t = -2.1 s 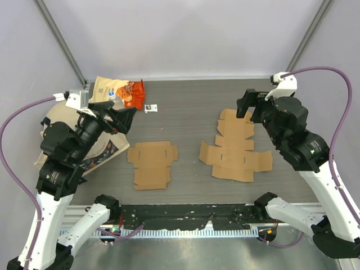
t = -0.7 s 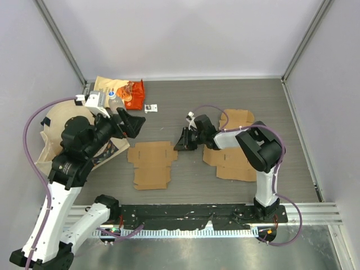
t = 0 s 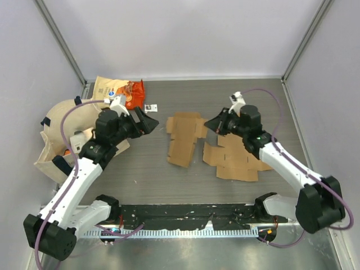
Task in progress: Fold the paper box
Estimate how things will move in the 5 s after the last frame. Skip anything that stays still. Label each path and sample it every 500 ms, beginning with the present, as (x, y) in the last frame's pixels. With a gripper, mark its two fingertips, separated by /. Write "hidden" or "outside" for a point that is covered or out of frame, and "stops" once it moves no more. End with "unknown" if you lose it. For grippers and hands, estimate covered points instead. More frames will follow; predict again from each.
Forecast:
small brown cardboard box blank: (185, 137) (193, 134) (187, 132) (184, 140) (184, 157) (187, 162) (188, 167) (188, 170) (188, 171) (187, 171) (186, 168)
robot's left gripper: (145, 125)/(158, 121) (165, 132)/(173, 126) (174, 126)/(175, 125) (172, 134)/(173, 134) (173, 148)/(174, 148) (165, 116)/(171, 118) (185, 135)/(187, 136) (184, 138)/(186, 140) (184, 138)/(186, 142) (182, 135)/(182, 137) (176, 127)/(177, 127)
robot's right gripper: (206, 124)/(206, 124) (220, 121)/(220, 121) (218, 117)/(218, 117) (216, 117)/(227, 117) (185, 134)/(185, 134) (188, 142)/(188, 142) (187, 146)/(187, 146) (186, 148)/(186, 148) (186, 150)/(186, 150) (185, 146)/(185, 146) (185, 146)/(185, 146)

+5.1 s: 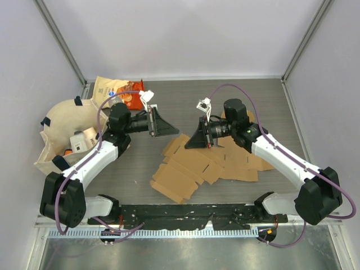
small brown cardboard box blank: (186, 167) (187, 168) (187, 170) (187, 171) (189, 171) (190, 167) (190, 166) (190, 164) (190, 163) (190, 163) (190, 160)
robot's left gripper: (178, 130)/(179, 131) (182, 137)/(182, 137) (187, 140)/(187, 141) (187, 141)/(187, 141) (185, 141)/(185, 141) (172, 132)/(172, 133) (179, 146)/(179, 147) (172, 146)/(172, 147) (177, 151)/(176, 152) (176, 153)/(176, 153) (165, 142)/(171, 148)
robot's right gripper: (185, 146)/(185, 146) (185, 147)/(185, 146) (184, 147)/(184, 147) (184, 148)/(184, 148) (188, 152)/(189, 151) (195, 147)/(195, 147) (195, 142)/(195, 141) stops

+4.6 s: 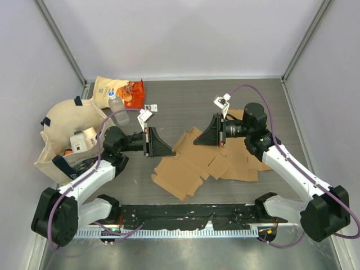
small brown cardboard box blank: (190, 163) (190, 159) (191, 164) (188, 163) (188, 158) (188, 156) (187, 159) (183, 163) (181, 164) stops
robot's left gripper: (176, 153)/(176, 153) (161, 141)/(169, 148) (170, 144)/(178, 148) (166, 148)/(166, 148) (164, 146)/(164, 147) (165, 145)/(165, 145) (165, 146)/(165, 146) (153, 146)/(165, 146) (166, 143)/(173, 136) (174, 142)/(177, 135) (174, 142)/(176, 138)
robot's right gripper: (194, 141)/(194, 141) (194, 141)/(194, 140) (191, 147)/(191, 147) (187, 145)/(192, 142) (186, 140)/(192, 137) (187, 131)/(198, 129) (187, 137)/(189, 134) (186, 143)/(186, 143) (184, 143)/(184, 143) stops

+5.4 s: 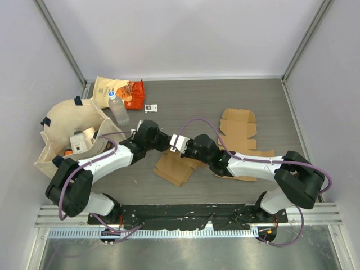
small brown cardboard box blank: (178, 162) (179, 159) (180, 160) (180, 159) (180, 159) (180, 158) (181, 159) (187, 160) stops
robot's left gripper: (175, 139)/(175, 138) (174, 137)/(174, 137) (172, 141)/(172, 141) (173, 139)/(173, 139) (173, 139)/(173, 139) (173, 140)/(173, 140) (171, 144)/(172, 141) (158, 149)/(164, 145) (157, 152)/(167, 152) (162, 147)/(170, 147) (167, 147)/(173, 146)
robot's right gripper: (182, 143)/(182, 143) (179, 131)/(195, 126) (186, 146)/(191, 152) (185, 142)/(187, 151) (189, 140)/(189, 146) (189, 142)/(189, 145) (188, 143)/(188, 143) (196, 145)/(196, 145) stops

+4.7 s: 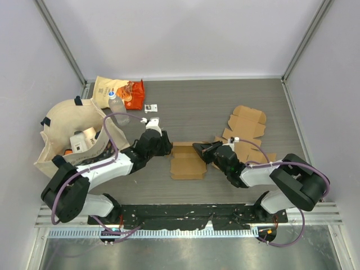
robot's left gripper: (165, 146)/(172, 146) (166, 147)/(172, 147) (174, 151)/(175, 151) (174, 152)/(179, 153) (158, 149)/(163, 149) (167, 153)/(173, 155) (173, 151)/(179, 153) (174, 149)/(177, 150) (175, 148)/(175, 148) (172, 149)/(176, 149) (166, 153)/(171, 155)

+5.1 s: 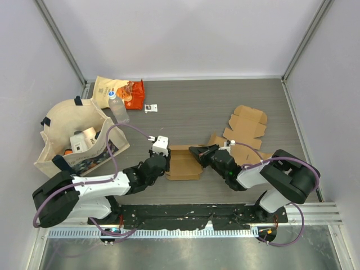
small brown cardboard box blank: (184, 162) (184, 162) (182, 159) (181, 161) (180, 161) (179, 161) (178, 160) (177, 160) stops
robot's left gripper: (166, 154)/(170, 155) (168, 153)/(171, 154) (169, 149)/(169, 149) (160, 154)/(172, 155) (159, 149)/(167, 147) (161, 151)/(167, 150) (160, 156)/(166, 157) (160, 151)/(163, 151) (160, 148)/(161, 148) stops
robot's right gripper: (190, 148)/(190, 149) (189, 148)/(189, 148) (189, 146)/(189, 146) (186, 147)/(186, 147) (185, 148)/(185, 148) (184, 147)/(184, 148) (182, 147)/(182, 147) (182, 147)/(182, 147) (187, 152)/(195, 158) (185, 140)/(195, 142) (183, 142)/(191, 143)

